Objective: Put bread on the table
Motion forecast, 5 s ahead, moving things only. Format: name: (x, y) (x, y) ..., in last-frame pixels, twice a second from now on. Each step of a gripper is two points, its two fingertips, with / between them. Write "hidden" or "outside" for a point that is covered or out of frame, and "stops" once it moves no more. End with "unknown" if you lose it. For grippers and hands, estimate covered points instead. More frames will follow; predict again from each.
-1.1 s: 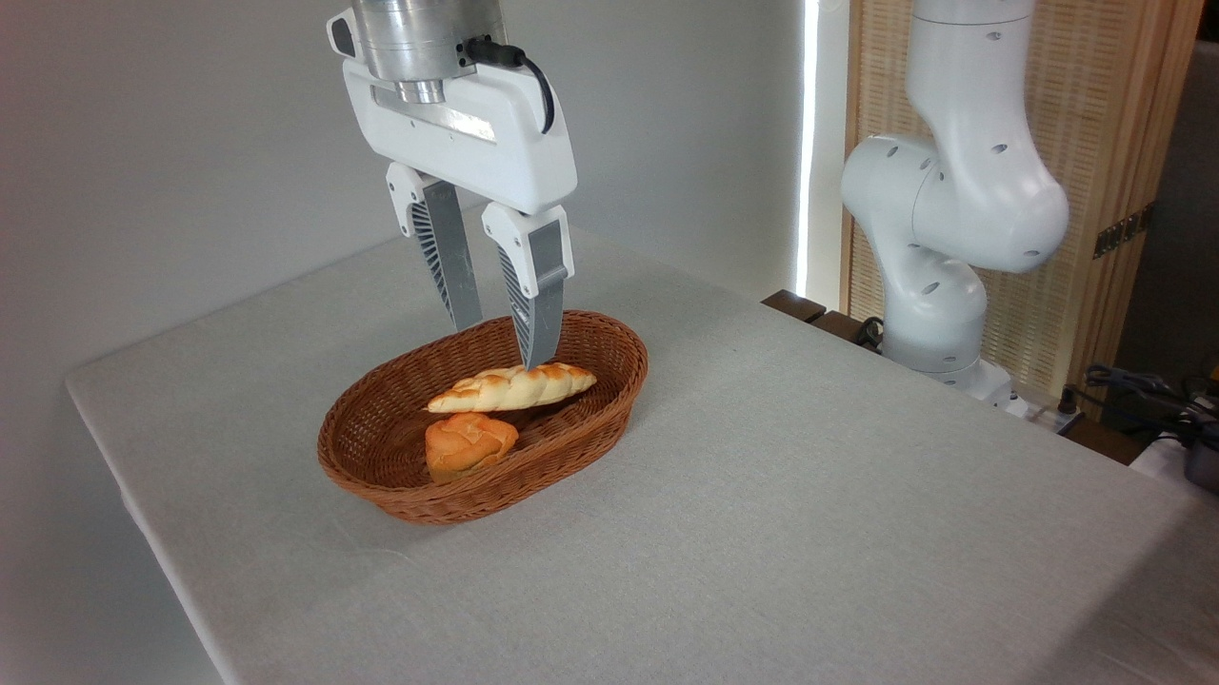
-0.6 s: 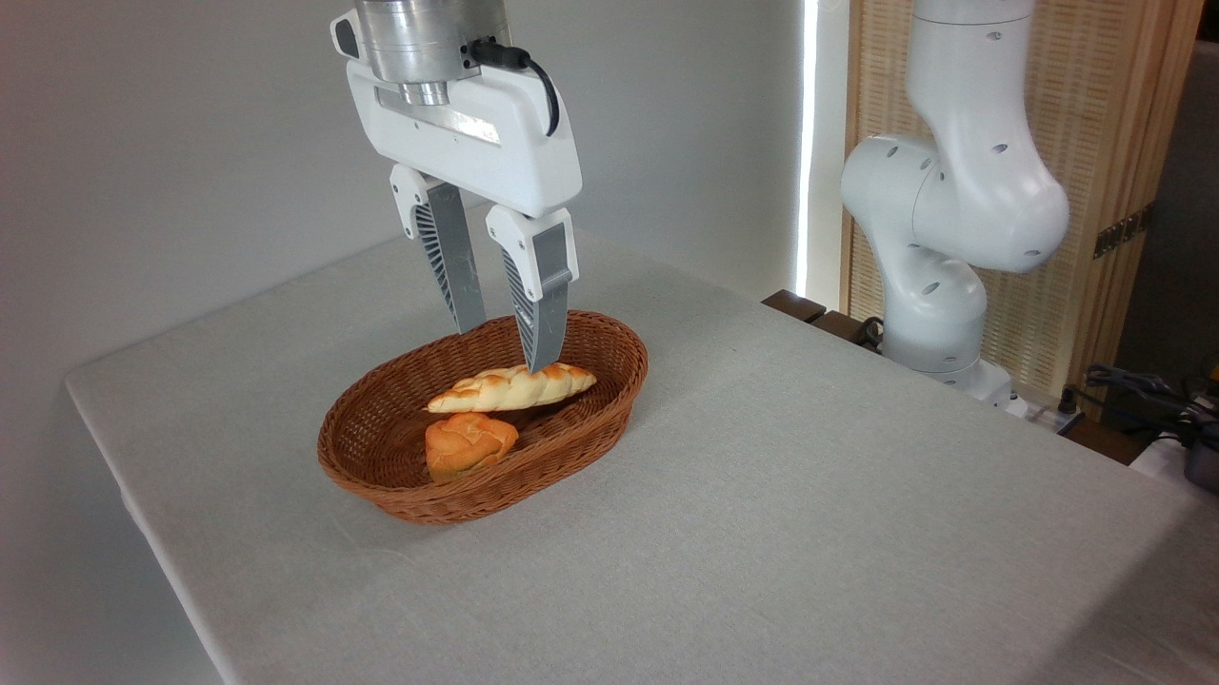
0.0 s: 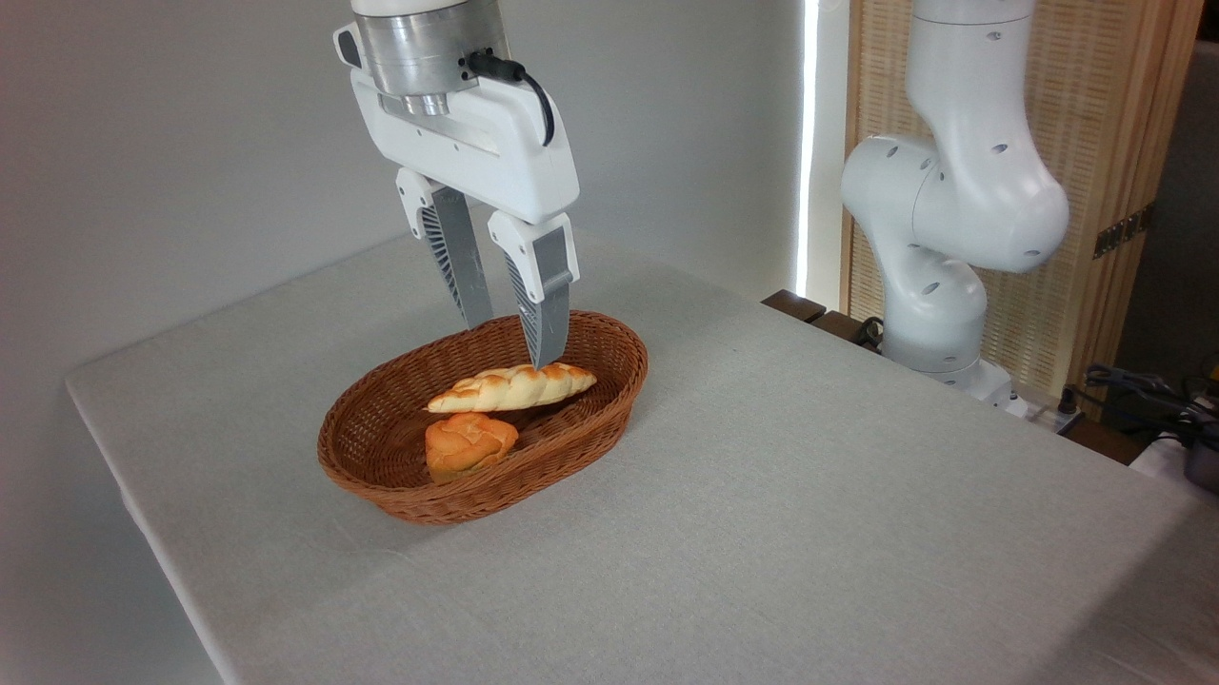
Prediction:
long pale braided bread: (512, 388) (512, 388) (512, 388) (512, 389) (511, 391) (508, 411) (501, 458) (495, 504) (499, 545) (506, 585) (512, 624)
robot gripper: (482, 325)/(547, 365) (502, 313)/(556, 354) (492, 345)/(526, 384) (503, 372)/(532, 405) (505, 386)/(526, 414) (504, 411)/(520, 436) (497, 455)/(515, 481) (491, 499)/(510, 526) (487, 518)/(511, 555) (485, 530)/(515, 580) (482, 542)/(518, 605)

